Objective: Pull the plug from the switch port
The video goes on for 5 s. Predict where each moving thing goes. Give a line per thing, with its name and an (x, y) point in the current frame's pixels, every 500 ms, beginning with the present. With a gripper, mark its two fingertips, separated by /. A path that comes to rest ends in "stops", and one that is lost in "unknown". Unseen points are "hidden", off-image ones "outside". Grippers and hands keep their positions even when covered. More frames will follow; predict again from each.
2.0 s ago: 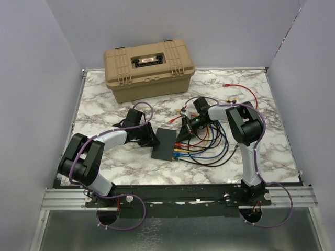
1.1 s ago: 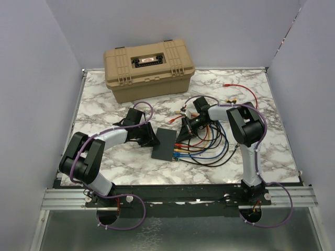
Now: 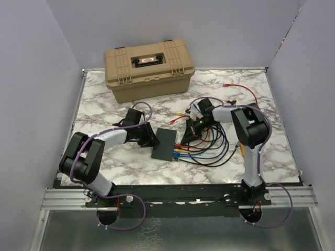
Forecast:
black network cable: (208, 135) (208, 134) (207, 134) (207, 133) (207, 131) (206, 126) (205, 121) (205, 112) (206, 100) (210, 86) (218, 72)
robot's right gripper: (182, 144)/(182, 144) (184, 139)/(184, 139) (186, 137)/(191, 137) (188, 143)/(190, 143) (189, 138)/(189, 138) (187, 120)/(187, 120) (191, 99)/(191, 99) (198, 83)/(198, 83) (205, 62)/(205, 62) (220, 33)/(220, 33) (242, 6)/(242, 6)

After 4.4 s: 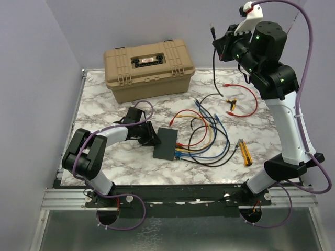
black network cable: (208, 90) (216, 76) (223, 63) (216, 79) (211, 99) (208, 118) (207, 120) (207, 120) (205, 114) (207, 97) (214, 69)
robot's right gripper: (215, 42)/(215, 42) (238, 11)/(238, 11) outside outside (202, 82)/(202, 82) (203, 104)/(215, 104) (215, 120)/(228, 122) (218, 122)/(224, 124) (221, 121)/(221, 122) (224, 92)/(224, 92) (229, 64)/(229, 64)

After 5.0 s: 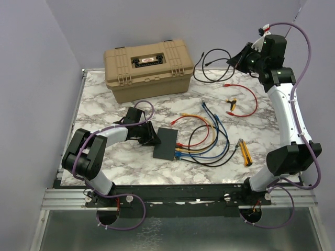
black network cable: (214, 67) (227, 62) (242, 65) (242, 82) (234, 96) (232, 100) stops
robot's right gripper: (229, 62)/(229, 62) (239, 51)/(240, 51) (258, 62)/(258, 62) (255, 76)/(255, 76) (245, 100)/(246, 100) (243, 94)/(251, 101) (224, 95)/(233, 102) (205, 111)/(216, 116) (192, 129)/(201, 131) (185, 137)/(191, 138) (179, 140)/(183, 140)

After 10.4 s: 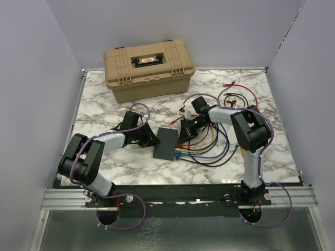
red network cable: (193, 131) (199, 132) (199, 129) (200, 130) (200, 130) (200, 130) (200, 129) (200, 126) (200, 119) (199, 107) (200, 100)
robot's right gripper: (179, 143)/(180, 143) (185, 145)/(185, 145) (184, 133)/(184, 133) (190, 128)/(198, 128) (209, 120)/(218, 120) (209, 120)/(214, 120) (210, 122)/(211, 122) (211, 118)/(212, 118) (212, 112)/(212, 112) (214, 104)/(214, 104) (222, 98)/(222, 98)

